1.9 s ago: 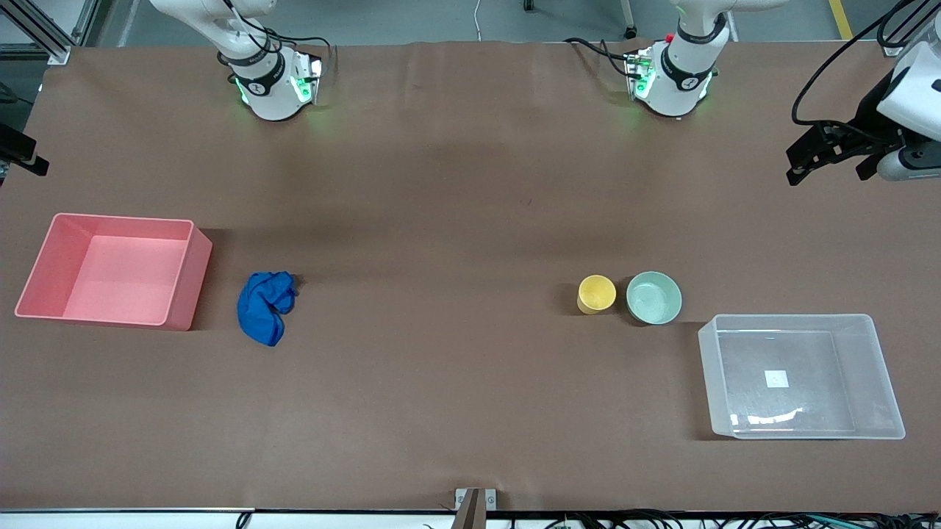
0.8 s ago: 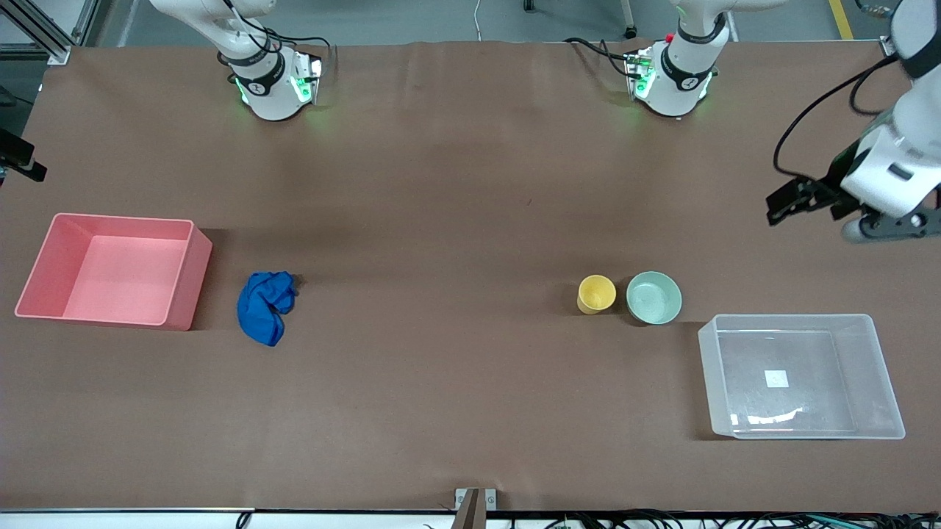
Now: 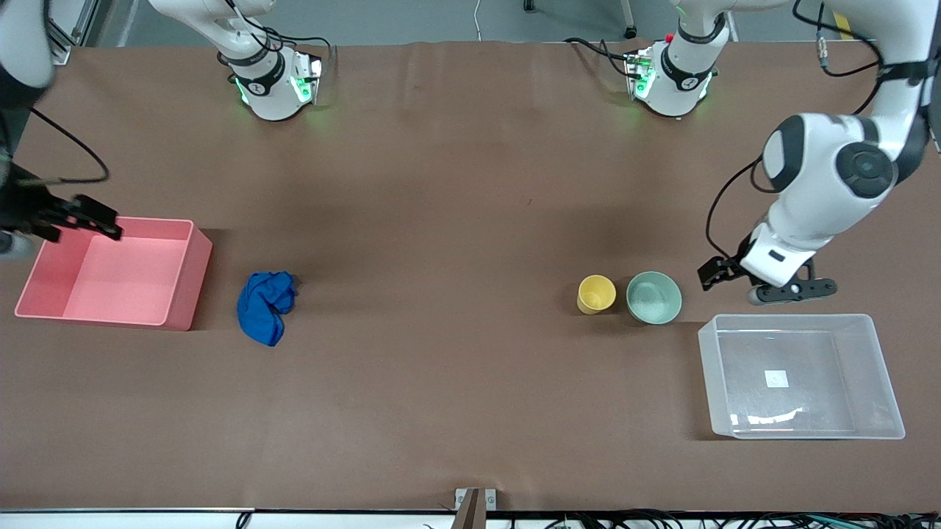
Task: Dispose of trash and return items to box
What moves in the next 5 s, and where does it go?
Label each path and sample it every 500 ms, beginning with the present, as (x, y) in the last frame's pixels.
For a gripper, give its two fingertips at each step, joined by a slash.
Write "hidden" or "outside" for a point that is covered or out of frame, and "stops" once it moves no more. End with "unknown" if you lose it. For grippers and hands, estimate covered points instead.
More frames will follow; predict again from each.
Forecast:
crumpled blue cloth: (266, 307) (266, 307) (266, 307) (266, 308) (265, 309) (264, 310) (223, 300) (157, 281) (146, 280) stops
mint green bowl: (653, 298) (653, 298) (653, 298) (671, 298) (690, 298) (725, 305) (771, 334) (756, 353) (750, 357) stops
robot's left gripper: (706, 286)/(750, 282) (678, 290)/(717, 284) (667, 298)/(701, 292) (668, 299)/(684, 296) (687, 303)/(688, 302) (753, 305)/(755, 305) (808, 342)/(810, 342) (779, 356)/(781, 357) (762, 368)/(774, 369) (746, 355)/(790, 355) (648, 319)/(689, 311)
robot's right gripper: (61, 237)/(118, 235) (141, 276)/(189, 274) (198, 298)/(240, 297) (235, 302)/(273, 302) (257, 299)/(275, 299) (263, 300)/(267, 300) (222, 292)/(225, 293) (144, 272)/(147, 272) (108, 268)/(112, 267) (111, 271)/(119, 271) (59, 289)/(99, 289)

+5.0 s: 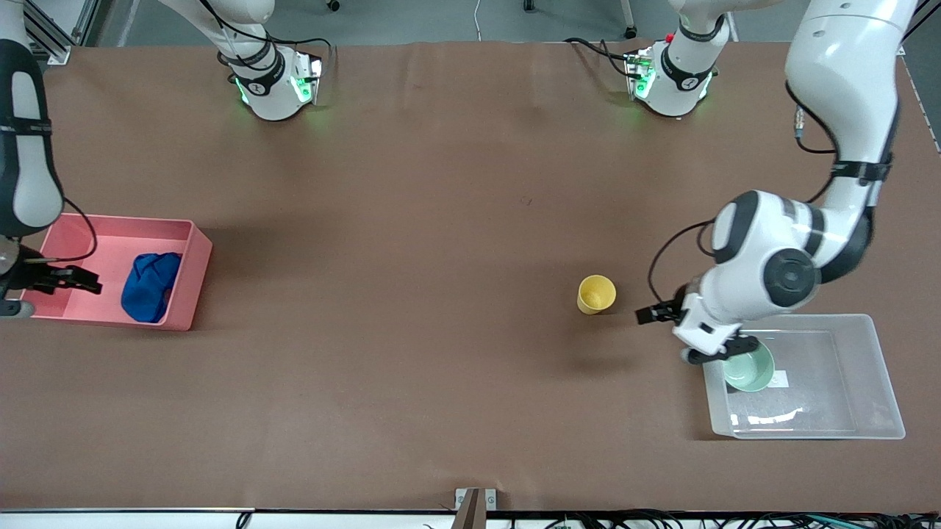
yellow cup: (595, 294) (595, 294) (595, 294) (641, 314) (686, 333) (710, 338) (733, 344) (752, 349) stops
robot's left gripper: (644, 318)/(685, 309) (596, 296)/(633, 286) (599, 293)/(620, 286) (621, 305)/(622, 304) (720, 331)/(721, 331) (806, 340)/(807, 340) (785, 351)/(786, 351) (763, 356)/(781, 354) (806, 353)/(859, 351) (818, 273)/(883, 271) (796, 206)/(861, 205)
robot's right gripper: (55, 290)/(97, 290) outside/(55, 284) outside/(43, 230) (4, 191)/(66, 189) (22, 180)/(84, 178) (20, 181)/(84, 178) (22, 181)/(86, 178) stops

